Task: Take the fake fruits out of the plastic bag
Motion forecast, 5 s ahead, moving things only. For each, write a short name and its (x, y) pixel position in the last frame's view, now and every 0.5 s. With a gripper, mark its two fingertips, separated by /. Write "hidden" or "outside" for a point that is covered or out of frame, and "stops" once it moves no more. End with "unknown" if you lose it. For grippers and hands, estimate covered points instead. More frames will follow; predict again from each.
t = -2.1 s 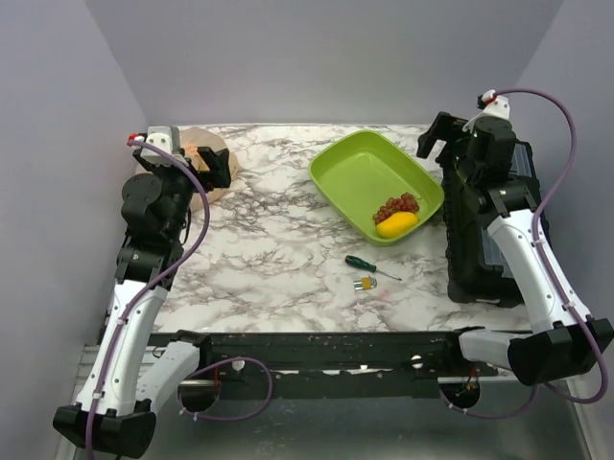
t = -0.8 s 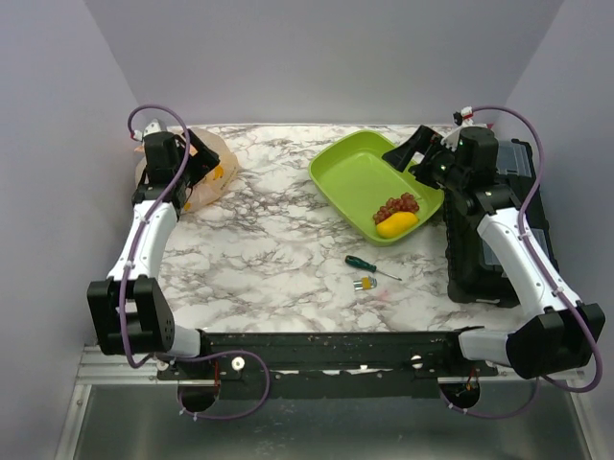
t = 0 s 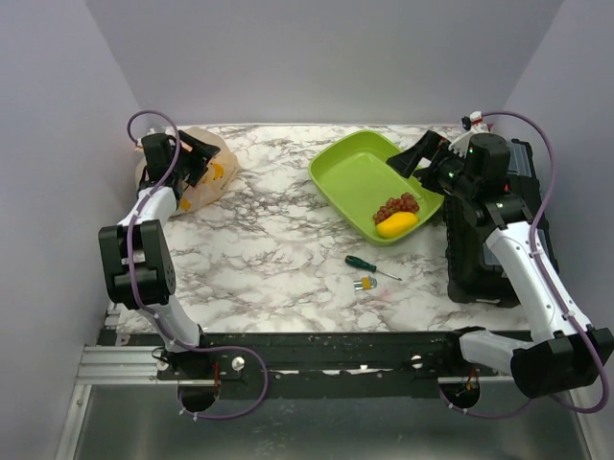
translucent orange plastic bag: (190, 170) (189, 171) (201, 182) (214, 193) (230, 208) (247, 223) (261, 236) (264, 238) stops
robot's left gripper: (205, 165)/(215, 148) (213, 158)/(215, 152) (215, 167)/(215, 167) (228, 195)/(228, 195) (271, 246)/(271, 245) (287, 289)/(287, 289) (273, 291)/(292, 287) (225, 237)/(258, 238) (243, 233)/(263, 238) (250, 239)/(261, 243) (255, 242)/(255, 242)
robot's right gripper: (390, 160)/(414, 172) (390, 164)/(415, 176) (384, 170)/(409, 182) (373, 183)/(398, 194) (335, 208)/(362, 212) (310, 220)/(337, 219) (290, 238)/(317, 230) (285, 234)/(309, 230) (281, 229)/(303, 230) (281, 230)/(303, 230) (279, 233)/(300, 234)

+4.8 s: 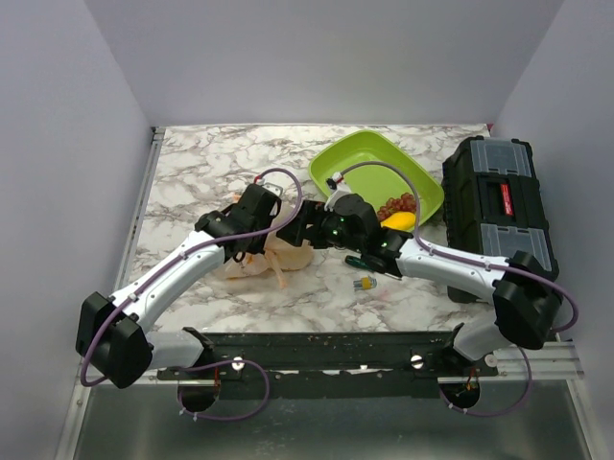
robot's left gripper: (254, 242)/(254, 242) (258, 240)/(258, 240) (263, 243)/(263, 243) (262, 240)/(262, 240) (250, 233)/(250, 233) (236, 227)/(236, 227) (241, 227)/(241, 227) (242, 227)/(242, 227) (242, 226)/(242, 226) (233, 222)/(233, 222) (235, 217)/(258, 222)
robot's right gripper: (278, 233)/(300, 234) (272, 234)/(290, 237) (268, 238)/(284, 240) (274, 233)/(276, 233) (282, 231)/(282, 231) (301, 236)/(302, 236) (299, 223)/(312, 219) (266, 233)/(280, 224) (280, 232)/(285, 230) (301, 234)/(302, 233) (291, 249)/(292, 249)

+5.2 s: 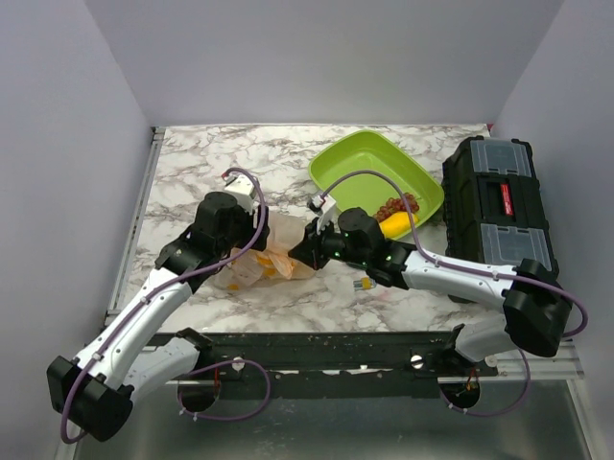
robot's left gripper: (243, 222)/(268, 229) (249, 229)/(268, 235) (251, 232)/(267, 237) (253, 230)/(253, 230) (222, 217)/(222, 217) (230, 216)/(230, 216) (235, 218)/(235, 218) (237, 218)/(237, 218) (238, 219)/(238, 219) (238, 219)/(238, 219) (251, 215)/(271, 223)
robot's right gripper: (289, 253)/(290, 253) (291, 255)/(292, 254) (296, 251)/(297, 250) (305, 244)/(306, 243) (324, 246)/(330, 244) (303, 203)/(331, 200) (283, 202)/(311, 193) (266, 207)/(293, 192) (256, 210)/(278, 189) (271, 204)/(272, 203) (297, 204)/(297, 204)

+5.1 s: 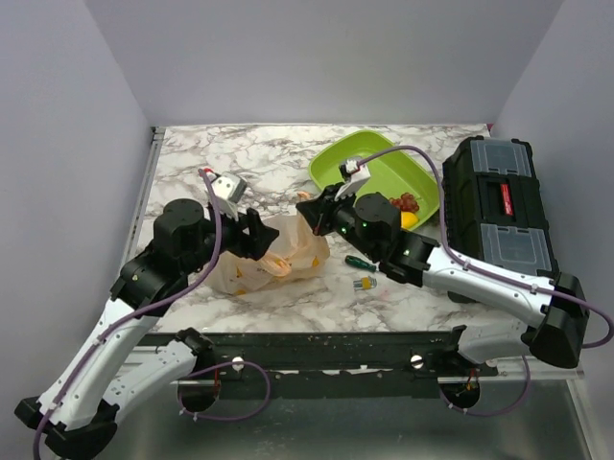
translucent orange plastic bag: (269, 253) (266, 252) (264, 251) (252, 234) (231, 203) (235, 228) (246, 224) (252, 225) stops
robot's left gripper: (257, 220)/(279, 231) (280, 244)/(296, 276) (261, 235)/(267, 240) (217, 197)/(217, 197) (160, 133)/(160, 133) (217, 198)/(217, 198) (250, 247)/(250, 247) (260, 251)/(260, 251) (263, 254)/(263, 254) (263, 256)/(263, 256) (261, 260)/(262, 260)
robot's right gripper: (299, 204)/(299, 204) (311, 203)/(311, 203) (315, 203)/(316, 203) (303, 184)/(303, 184) (275, 98)/(276, 98) (297, 159)/(298, 159) (303, 159)/(314, 157) (317, 194)/(347, 195) (301, 249)/(323, 252) (273, 247)/(286, 253) (269, 251)/(274, 253)

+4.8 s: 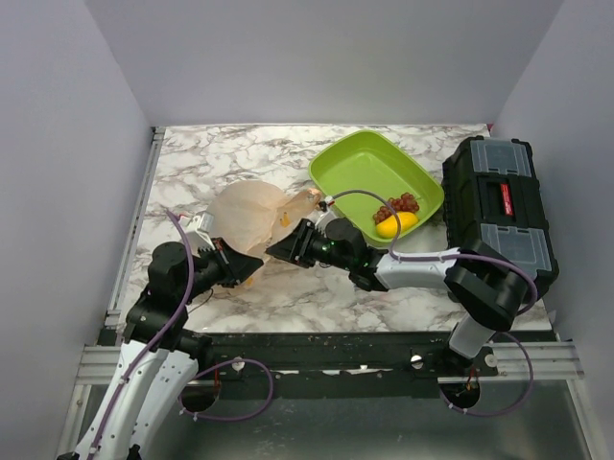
translucent orange plastic bag: (252, 225) (251, 229) (247, 235) (245, 237) (246, 235) (257, 229) (279, 222) (286, 234) (286, 235) (282, 237) (282, 238)
yellow fake fruit: hidden hidden hidden hidden hidden (260, 212) hidden (302, 207) hidden hidden (293, 215)
dark red fake fruit: hidden hidden hidden hidden hidden (233, 204) hidden hidden (273, 214) stops
robot's left gripper: (262, 260)/(262, 260) (247, 251)/(266, 254) (241, 220)/(269, 222) (232, 235)/(265, 241) (242, 237)/(244, 238) (217, 200)/(217, 200) (235, 202)/(235, 202) (253, 228)/(253, 228) (256, 225)/(256, 225) (256, 210)/(256, 210) (252, 222)/(252, 222)
robot's right gripper: (268, 250)/(275, 253) (272, 253)/(273, 253) (277, 256)/(277, 256) (281, 258)/(281, 258) (288, 253)/(288, 253) (324, 216)/(324, 216) (318, 182)/(321, 182) (308, 210)/(335, 196) (274, 204)/(291, 191) (265, 300)/(266, 297) (284, 317)/(296, 305)

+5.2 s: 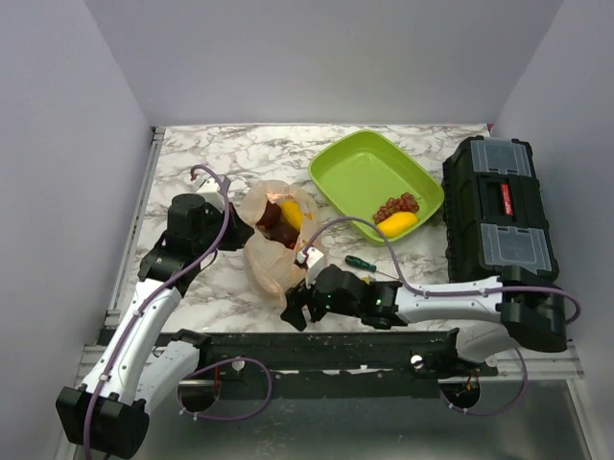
translucent orange plastic bag: (282, 239) (282, 245) (283, 247) (285, 249) (281, 252) (284, 253) (284, 254) (284, 256) (288, 257) stops
dark red fake fruit: (270, 215) (271, 215) (273, 222) (276, 231) (281, 243) hidden hidden hidden hidden hidden hidden
robot's left gripper: (253, 228)/(253, 228) (257, 232)/(257, 232) (260, 234)/(260, 234) (260, 234)/(260, 234) (255, 261)/(255, 261) (256, 262)/(256, 262) (257, 261)/(257, 261) (256, 260)/(256, 260) (258, 262)/(258, 262) (262, 261)/(262, 261) (266, 262)/(266, 262)
robot's right gripper: (281, 315)/(300, 296) (274, 264)/(292, 252) (264, 243)/(272, 240) (317, 255)/(331, 253) (296, 260)/(310, 256) (272, 248)/(281, 245) (272, 244)/(294, 238) (273, 277)/(278, 275) (278, 282)/(288, 277) (282, 251)/(296, 247) (285, 251)/(308, 242)

